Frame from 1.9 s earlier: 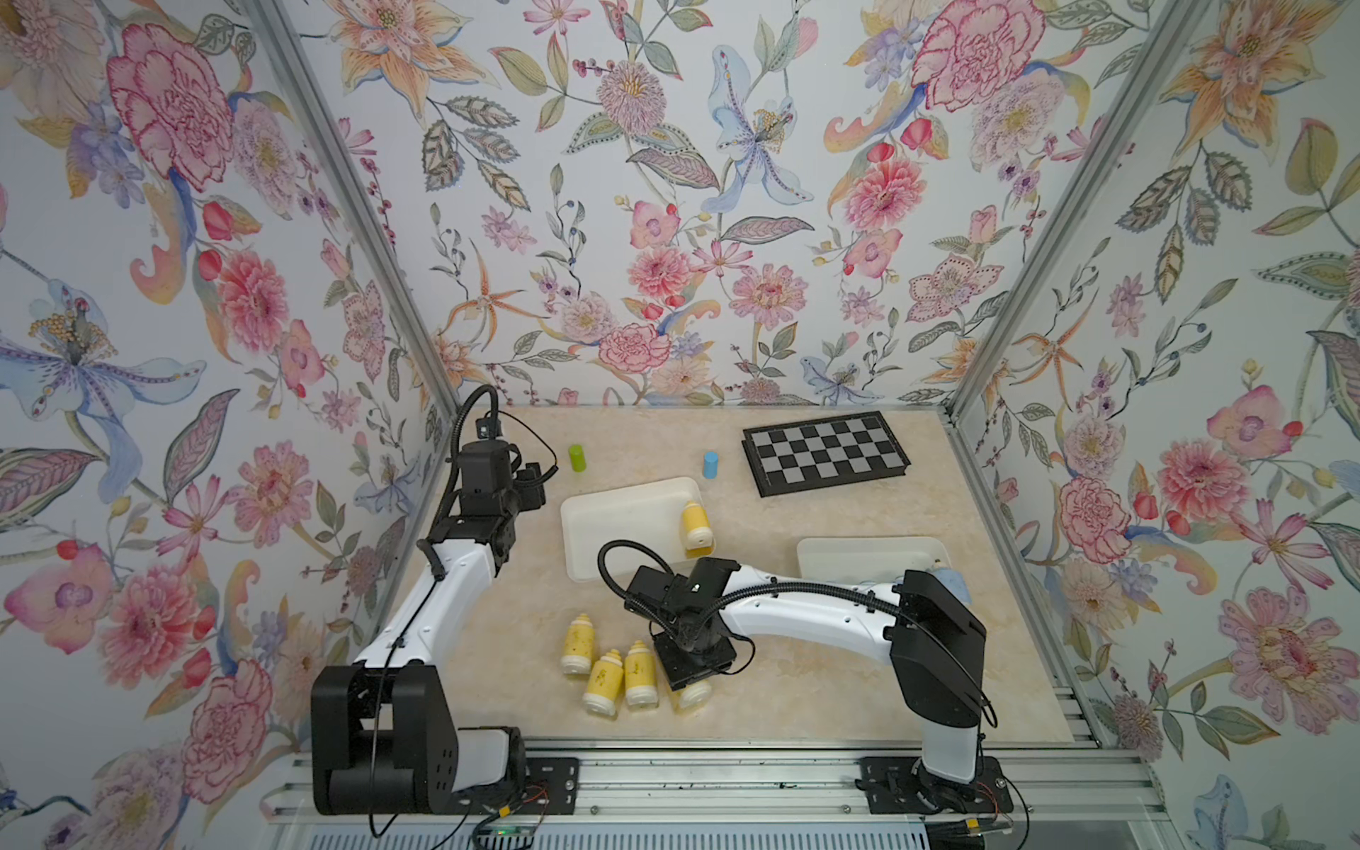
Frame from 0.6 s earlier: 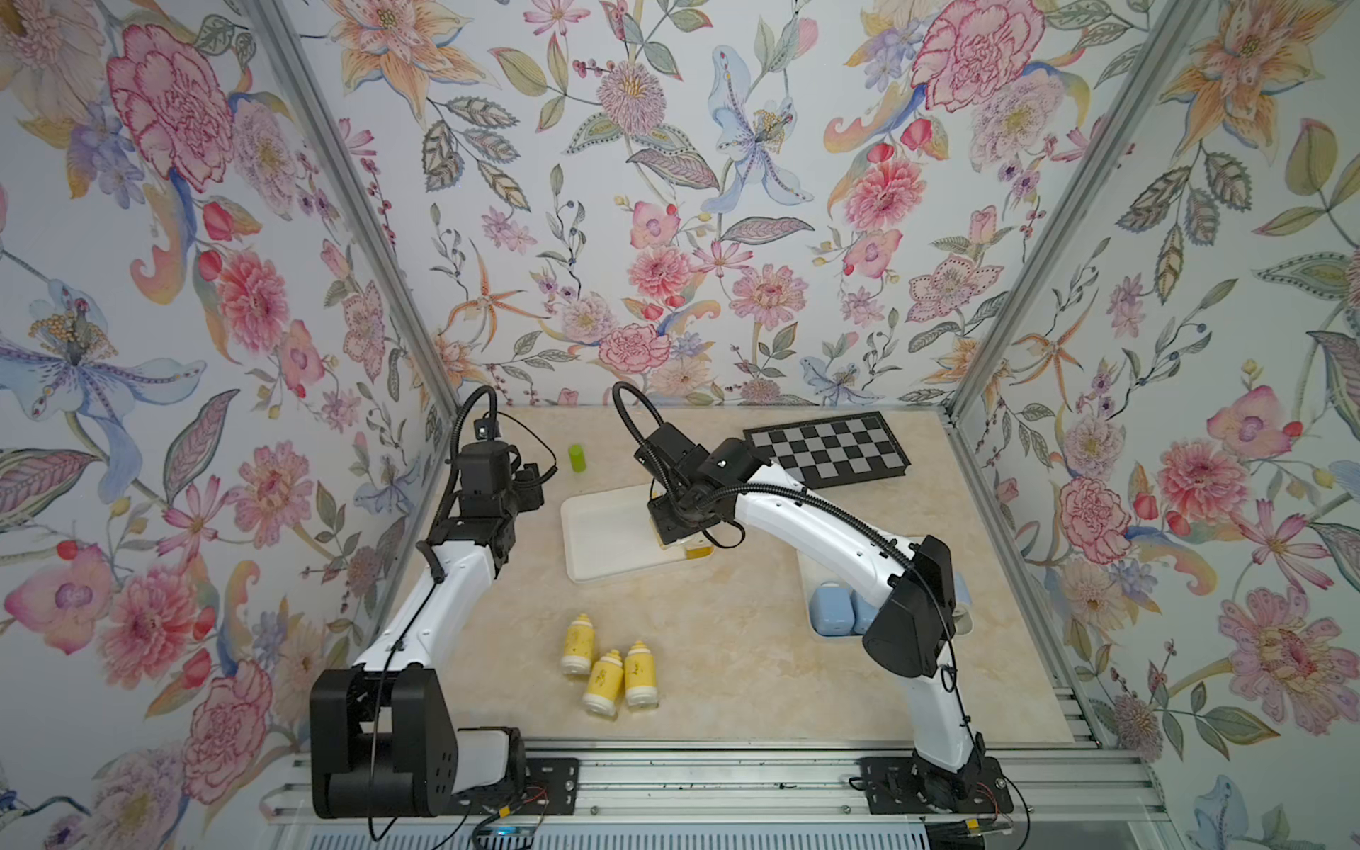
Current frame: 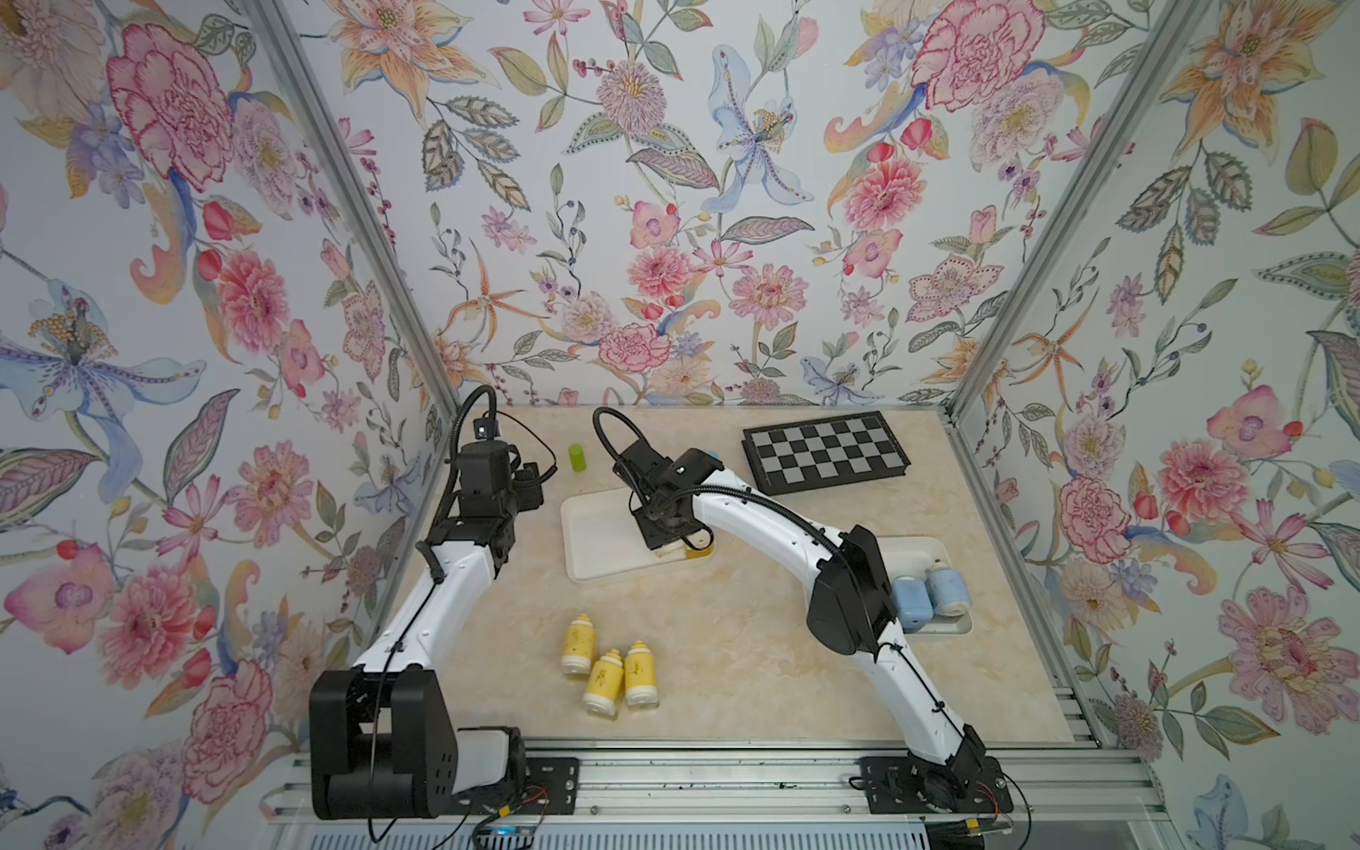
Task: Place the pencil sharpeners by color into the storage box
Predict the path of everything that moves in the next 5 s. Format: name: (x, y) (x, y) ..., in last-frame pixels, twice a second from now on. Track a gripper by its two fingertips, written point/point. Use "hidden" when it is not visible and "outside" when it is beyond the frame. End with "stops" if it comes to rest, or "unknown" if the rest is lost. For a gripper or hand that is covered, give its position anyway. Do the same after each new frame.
robot's left gripper: (492, 477)/(530, 470) (492, 477)/(530, 470) (492, 477)/(530, 470) (492, 477)/(531, 470) (493, 477)/(532, 470) (493, 477)/(532, 470) (493, 477)/(532, 470) (492, 477)/(533, 470) (494, 478)/(535, 471) (529, 490)/(572, 485) (549, 582)/(594, 576)
robot's right gripper: (653, 536)/(676, 527) (658, 532)/(682, 525) (658, 540)/(681, 534) (656, 538)/(679, 532) (655, 538)/(679, 532) (653, 540)/(680, 534) (653, 539)/(680, 533) (658, 522)/(687, 515) (707, 520)/(739, 513) (762, 522)/(794, 520) (760, 523)/(792, 520)

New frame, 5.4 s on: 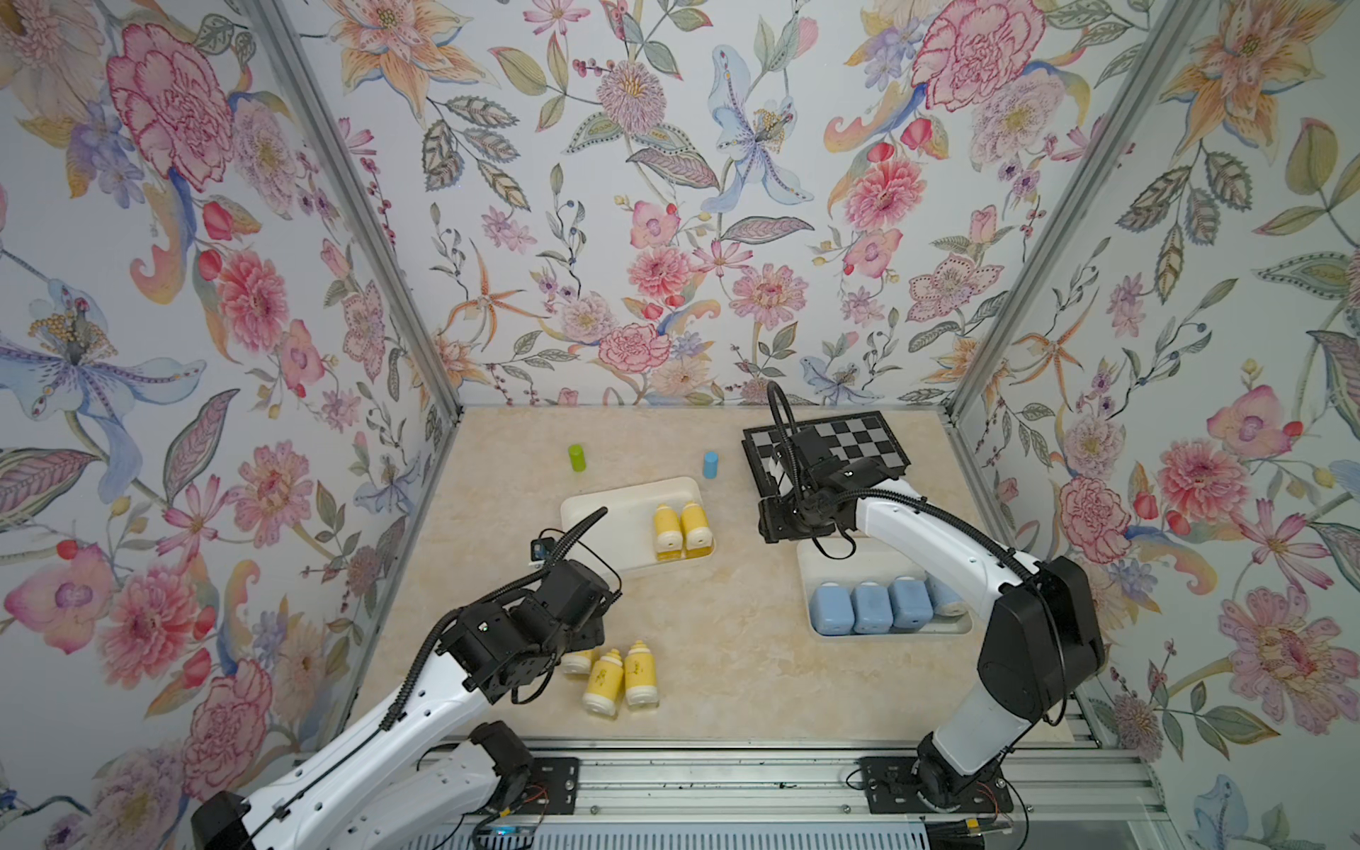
yellow pencil sharpener: (578, 646) (578, 646) hidden hidden hidden hidden hidden hidden hidden (623, 529) (637, 525)
robot's left gripper: (547, 621)/(593, 612) (544, 640)/(591, 632) (547, 653)/(594, 646) (552, 653)/(598, 648) (553, 652)/(594, 646) (561, 649)/(588, 645) (554, 650)/(582, 645) (555, 601)/(584, 596) (571, 556)/(600, 552) (611, 517)/(637, 515) (625, 521)/(650, 520)

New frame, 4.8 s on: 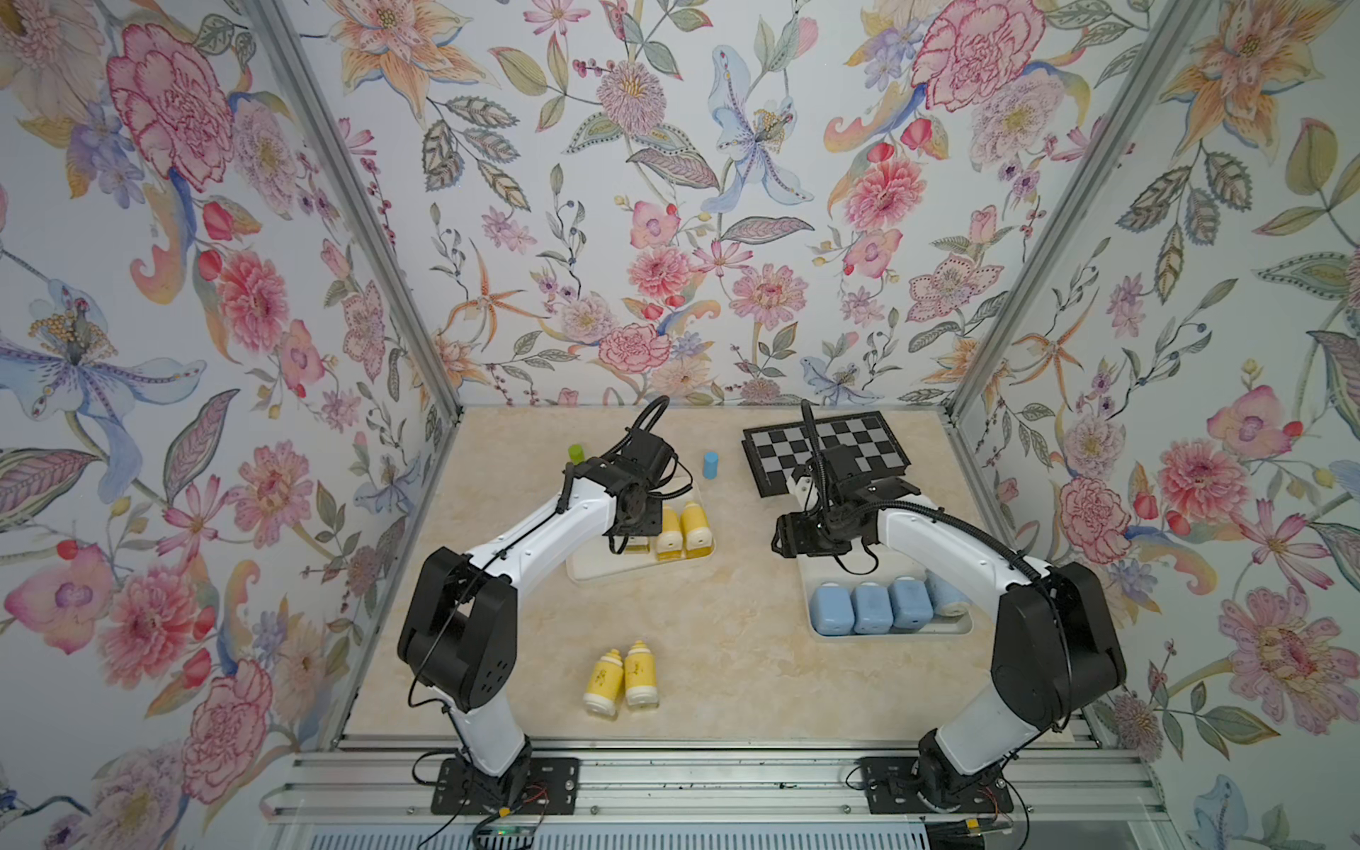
robot's left gripper: (622, 523)/(647, 522) (626, 527)/(650, 526) (625, 533)/(649, 529) (625, 538)/(649, 534) (625, 539)/(649, 535) (625, 541)/(652, 535) (622, 539)/(650, 534) (619, 522)/(649, 515) (592, 516)/(627, 508) (611, 607)/(650, 606) (620, 647)/(660, 648)

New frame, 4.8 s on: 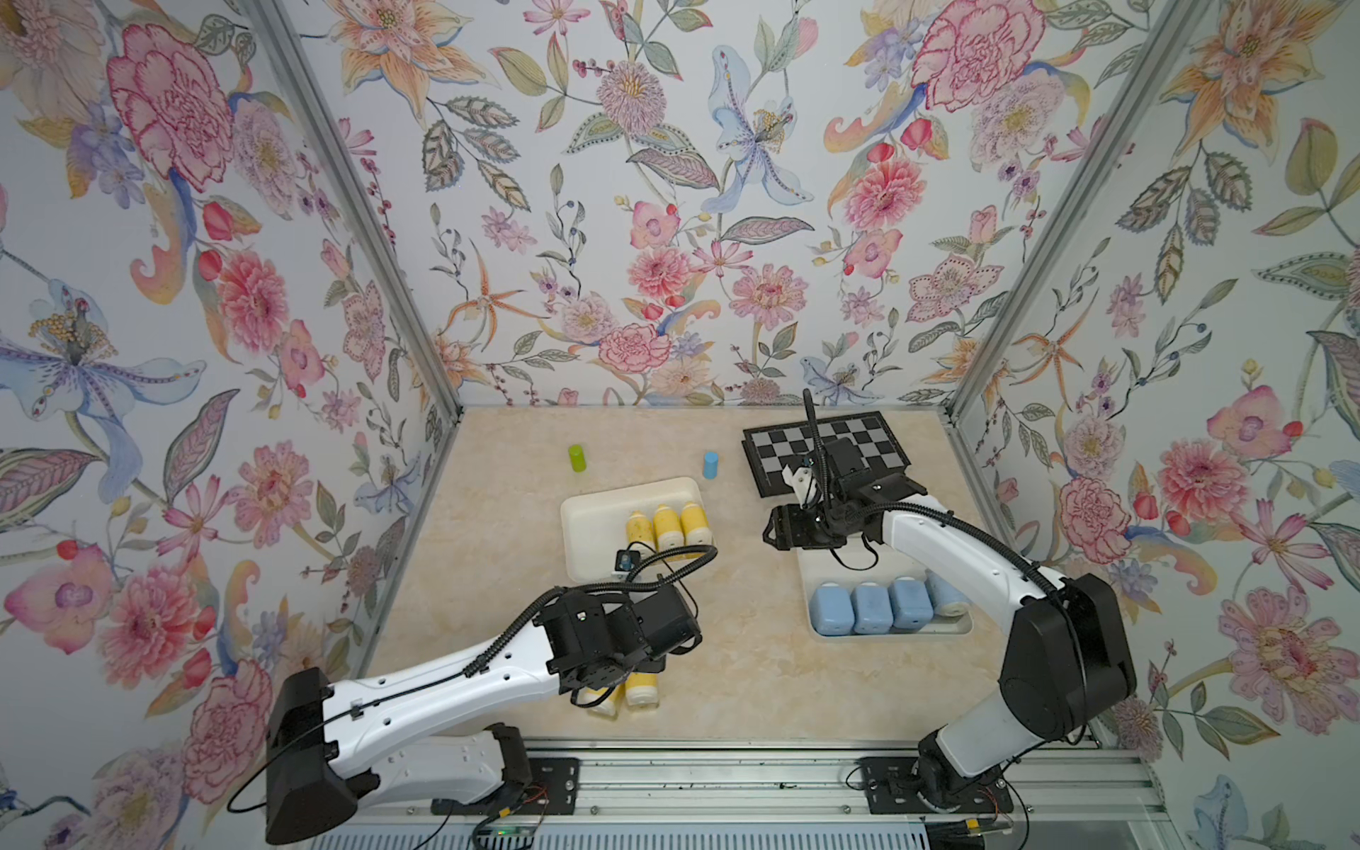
robot's left gripper: (613, 636)/(654, 637) (630, 658)/(668, 658) (636, 673)/(674, 672) (632, 682)/(671, 679) (629, 685)/(668, 680) (625, 689)/(663, 684) (627, 677)/(663, 671) (630, 676)/(659, 673) (640, 669)/(669, 667) (637, 619)/(666, 617) (575, 546)/(603, 540)

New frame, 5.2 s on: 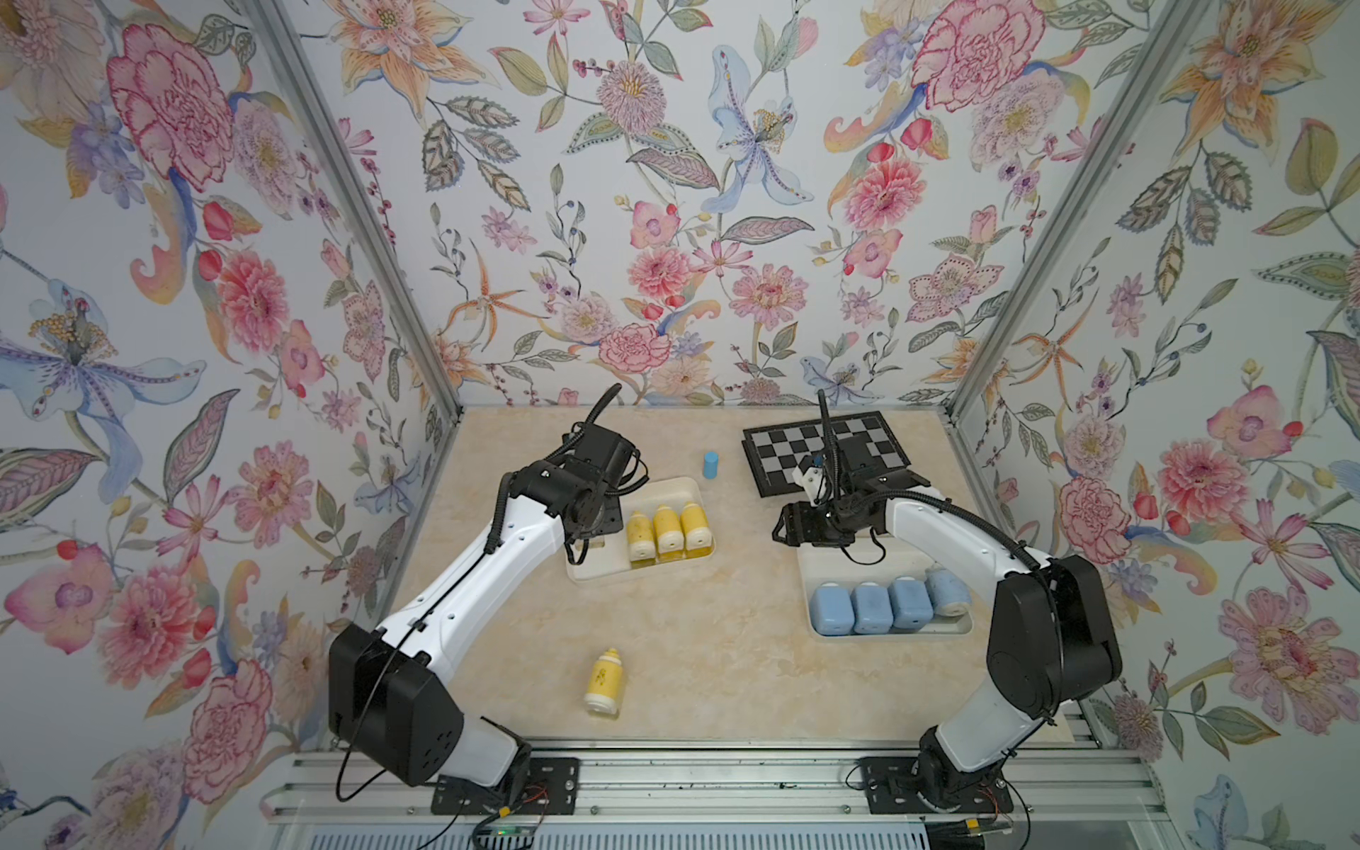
yellow pencil sharpener: hidden (606, 510) (609, 524) (612, 542) (612, 544) (612, 544) (612, 544) (612, 544) (612, 544) (612, 544) hidden
robot's left gripper: (574, 520)/(601, 515) (585, 513)/(611, 508) (594, 530)/(618, 524) (597, 544)/(621, 538) (599, 542)/(623, 536) (600, 544)/(624, 538) (600, 544)/(624, 537) (599, 542)/(626, 535) (598, 537)/(626, 530) (581, 524)/(611, 515) (595, 611)/(629, 608)

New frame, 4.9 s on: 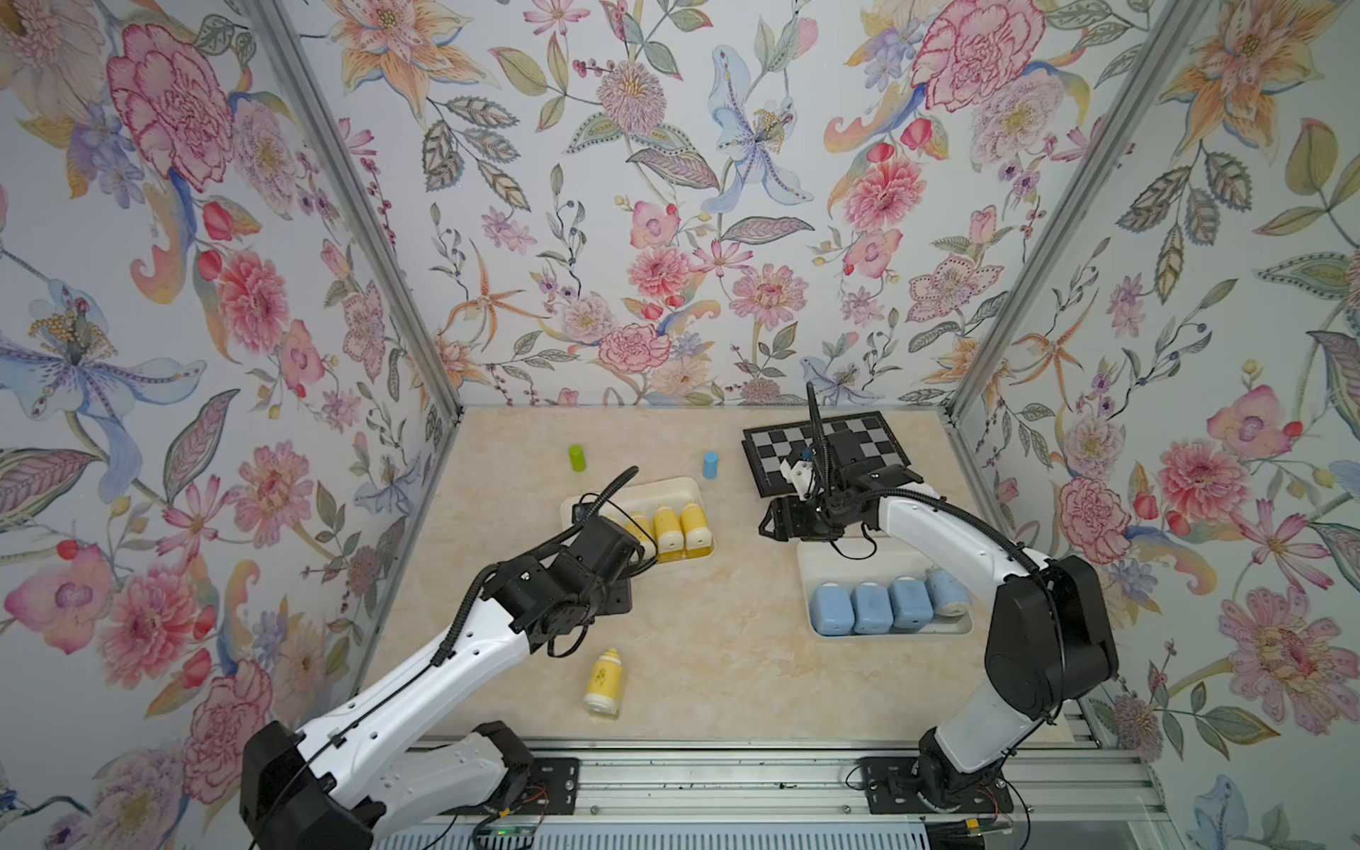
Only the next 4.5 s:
yellow pencil sharpener: (606, 682) (606, 682) (606, 682) hidden hidden hidden hidden hidden (580, 535) (582, 538)
robot's left gripper: (590, 588)/(624, 584) (594, 658)/(633, 657) (589, 682)/(628, 679) (595, 691)/(630, 688) (598, 692)/(627, 687) (605, 666)/(635, 661) (565, 606)/(593, 598) (550, 549)/(577, 542) (565, 534)/(591, 529) (571, 533)/(597, 528)

